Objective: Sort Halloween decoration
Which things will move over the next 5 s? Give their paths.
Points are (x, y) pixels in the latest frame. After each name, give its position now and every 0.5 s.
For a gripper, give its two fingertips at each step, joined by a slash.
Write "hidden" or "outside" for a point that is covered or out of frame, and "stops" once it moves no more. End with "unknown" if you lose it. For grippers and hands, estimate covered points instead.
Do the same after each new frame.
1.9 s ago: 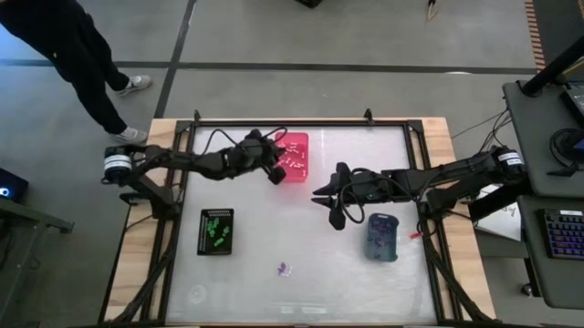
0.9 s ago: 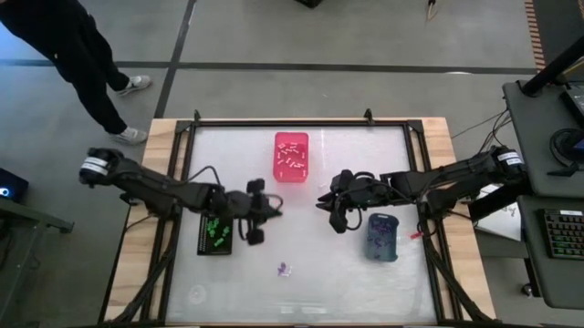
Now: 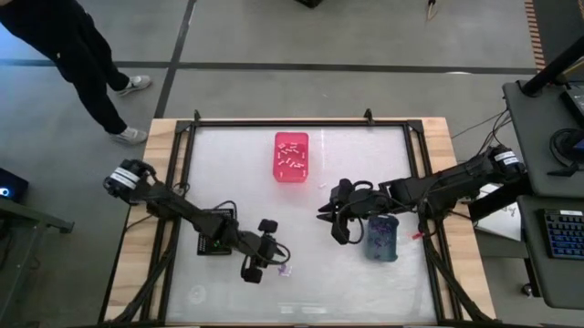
small purple bone: (283, 266) (283, 266) (283, 266) (283, 266) (286, 259) (295, 241) (296, 236) (298, 233) (301, 230) stops
robot's left gripper: (284, 257)/(282, 263) (285, 263)/(283, 268) (286, 264)/(284, 270) (285, 267)/(285, 267) (288, 261)/(288, 261) (292, 236)/(292, 236) (292, 234)/(292, 234) (294, 232)/(294, 232) (297, 230)/(297, 230) stops
robot's right gripper: (318, 216)/(319, 211) (315, 220)/(316, 216) (315, 220)/(316, 216) (315, 220)/(316, 216) (315, 222)/(316, 217) (305, 235)/(305, 230) (301, 237)/(300, 229) (299, 237)/(299, 226) (297, 237)/(297, 226) (297, 236)/(296, 225) (296, 232)/(296, 227)

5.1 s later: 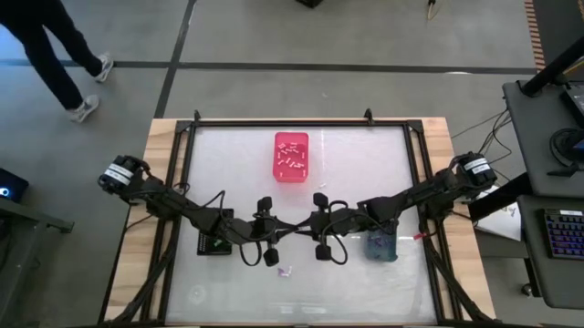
small purple bone: (300, 229) (303, 228) (314, 227) (349, 230) hidden hidden (380, 239) stops
robot's left gripper: (298, 228)/(298, 228) (298, 226)/(298, 229) (294, 222)/(296, 232) (286, 217)/(287, 228) (284, 216)/(285, 227) (284, 216)/(285, 227) (281, 217)/(283, 227) (277, 217)/(279, 228) stops
robot's right gripper: (296, 230)/(296, 227) (296, 230)/(296, 227) (311, 224)/(312, 222) (347, 222)/(348, 220) (382, 235)/(383, 233) (381, 233)/(385, 228) (363, 222)/(368, 216) (343, 201)/(346, 193) (326, 186)/(328, 178) (323, 178)/(324, 170) (320, 179)/(321, 172)

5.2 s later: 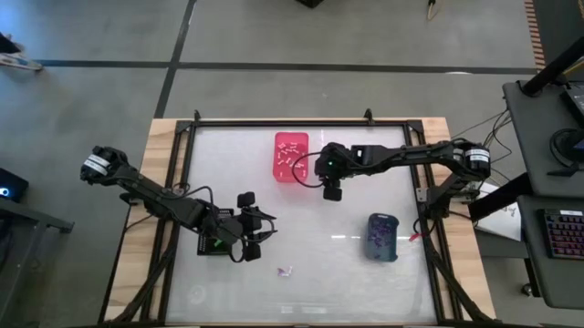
small pink bone: (322, 186) (322, 186) (322, 186) (322, 186) (322, 186) (321, 185) (316, 174) (310, 159) (293, 145) stops
robot's right gripper: (320, 179)/(321, 171) (319, 179)/(320, 171) (319, 182)/(319, 174) (323, 186)/(324, 179) (321, 188)/(322, 183) (322, 186)/(322, 186) (319, 175)/(319, 175) (312, 160)/(312, 160) (294, 144)/(294, 144) (288, 137)/(289, 136) (288, 141)/(291, 136)

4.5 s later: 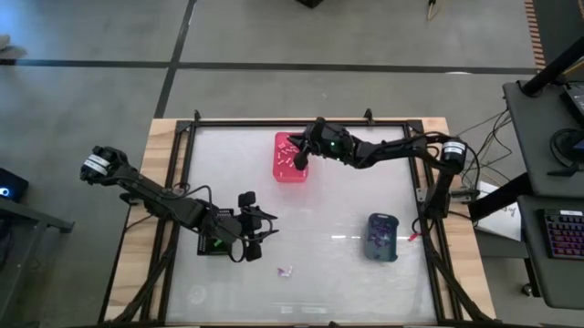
small purple bone: (280, 271) (280, 271) (280, 271) (280, 271) (280, 271) (280, 271) (281, 270) (282, 262) (291, 244) (295, 243) (298, 242)
robot's left gripper: (277, 219)/(278, 230) (277, 219)/(278, 230) (279, 234)/(279, 245) (284, 258)/(282, 269) (283, 267)/(280, 277) (282, 264)/(279, 274) (281, 267)/(280, 270) (282, 264)/(282, 264) (290, 243)/(290, 243) (295, 243)/(295, 243) (296, 243)/(296, 243)
robot's right gripper: (288, 137)/(289, 136) (288, 141)/(291, 136) (302, 172)/(303, 167) (306, 210)/(306, 203) (308, 222)/(308, 216) (308, 220)/(308, 213) (308, 221)/(308, 215) (311, 227)/(311, 220) (306, 238)/(305, 231) (299, 245)/(298, 238) (298, 245)/(297, 238)

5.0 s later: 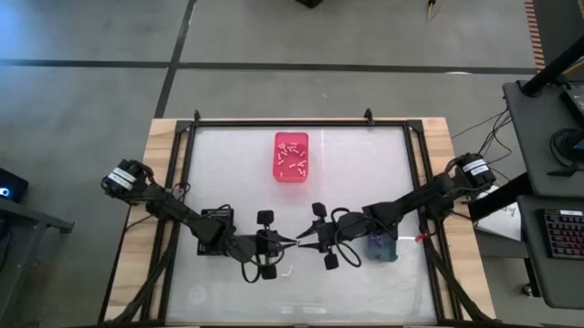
small purple bone: (298, 242) (312, 240) (327, 237) hidden hidden (382, 242) stops
small pink bone: (284, 275) (284, 275) (284, 275) (284, 275) (284, 275) (284, 275) (284, 275) (284, 275) (284, 275) (284, 270) (283, 260)
robot's left gripper: (296, 243)/(296, 243) (296, 242)/(296, 243) (294, 237)/(294, 246) (291, 236)/(292, 246) (290, 245)/(290, 254) (284, 264)/(282, 273) (284, 269)/(282, 278) (285, 270)/(283, 279) (284, 267)/(283, 274) (283, 268)/(283, 268) (280, 262)/(280, 262)
robot's right gripper: (298, 245)/(297, 238) (297, 241)/(297, 241) (313, 237)/(313, 237) (374, 229)/(374, 229) (376, 237)/(378, 233) (362, 235)/(364, 230) (359, 235)/(362, 229) (358, 234)/(360, 227) stops

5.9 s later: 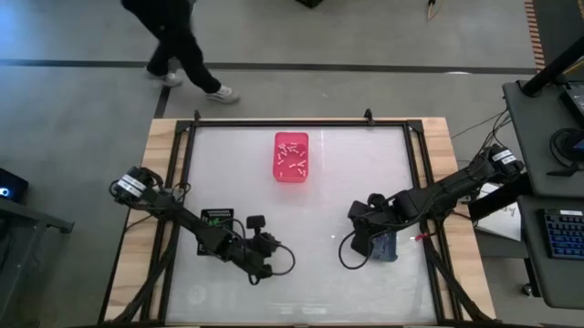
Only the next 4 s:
small pink bone: (280, 241) (274, 229) (273, 226) (276, 228) (276, 228) (275, 227) (274, 225) (276, 225) (281, 222)
robot's left gripper: (280, 243)/(280, 243) (274, 230)/(275, 236) (271, 226)/(272, 231) (276, 235)/(276, 237) (279, 228)/(278, 233) (272, 218)/(271, 223) (274, 218)/(273, 223) (275, 221)/(275, 221) (279, 220)/(279, 220)

